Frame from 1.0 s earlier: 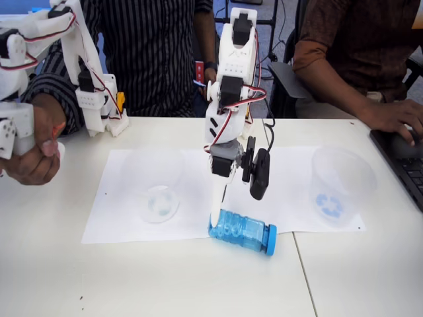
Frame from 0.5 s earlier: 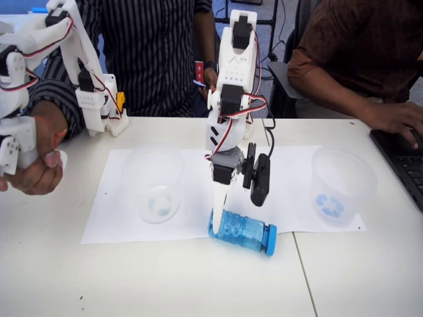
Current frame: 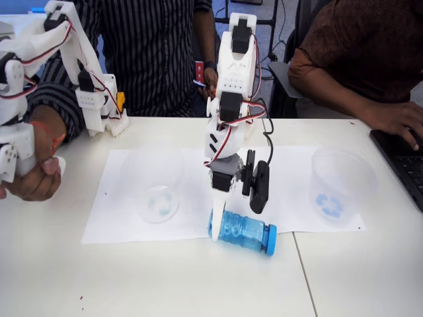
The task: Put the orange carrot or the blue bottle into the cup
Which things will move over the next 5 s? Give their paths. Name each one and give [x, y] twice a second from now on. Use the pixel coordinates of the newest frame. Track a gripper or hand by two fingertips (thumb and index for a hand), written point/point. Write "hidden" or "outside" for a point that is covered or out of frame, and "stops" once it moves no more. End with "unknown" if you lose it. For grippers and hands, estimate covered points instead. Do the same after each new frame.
blue plastic bottle: [243, 232] [243, 232] [243, 230] [244, 228] [259, 206] [282, 179] [315, 150] [338, 130] [350, 124] [354, 120] [355, 119]
robot gripper: [215, 241]/[219, 215] [215, 244]/[219, 217] [215, 241]/[219, 218] [215, 239]/[219, 218] [231, 217]/[230, 200] [258, 191]/[251, 178] [296, 164]/[281, 155] [327, 146]/[304, 139] [344, 140]/[318, 135] [351, 136]/[324, 133] [353, 135]/[325, 132]
hand on the left: [52, 170]/[2, 194] [52, 172]/[5, 192] [48, 164]/[12, 177] [45, 155]/[18, 163] [58, 111]/[35, 109] [78, 71]/[59, 62] [104, 50]/[90, 38] [125, 41]/[117, 27] [139, 49]/[136, 36] [142, 49]/[140, 36] [142, 51]/[142, 33]
middle hand: [213, 89]/[209, 96] [213, 89]/[211, 97] [213, 89]/[212, 97] [212, 89]/[213, 96] [212, 88]/[215, 95] [211, 88]/[217, 95] stops

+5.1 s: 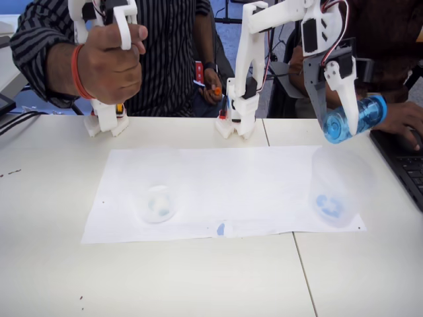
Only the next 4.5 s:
blue plastic bottle: [355, 119] [353, 174] [355, 173] stops
robot gripper: [353, 135]/[325, 132] [366, 124]/[329, 129] [367, 124]/[329, 129] [359, 125]/[329, 128] [327, 116]/[312, 116] [275, 90]/[269, 89] [254, 108]/[250, 111] [250, 131]/[246, 134] [248, 152]/[245, 155] [246, 170]/[243, 172]
hand on the left: [142, 51]/[143, 32] [142, 50]/[141, 26] [141, 48]/[140, 23] [137, 36]/[132, 13] [120, 20]/[110, 4] [90, 22]/[77, 4] [88, 60]/[78, 45] [95, 88]/[85, 78] [103, 111]/[91, 105] [109, 129]/[96, 127]
middle hand: [212, 88]/[219, 95] [212, 88]/[219, 95] [212, 88]/[219, 95] [212, 88]/[219, 95] [212, 87]/[218, 94] [210, 85]/[217, 93] [208, 84]/[216, 91] [156, 64]/[160, 68] [91, 40]/[91, 38] [40, 20]/[36, 15]

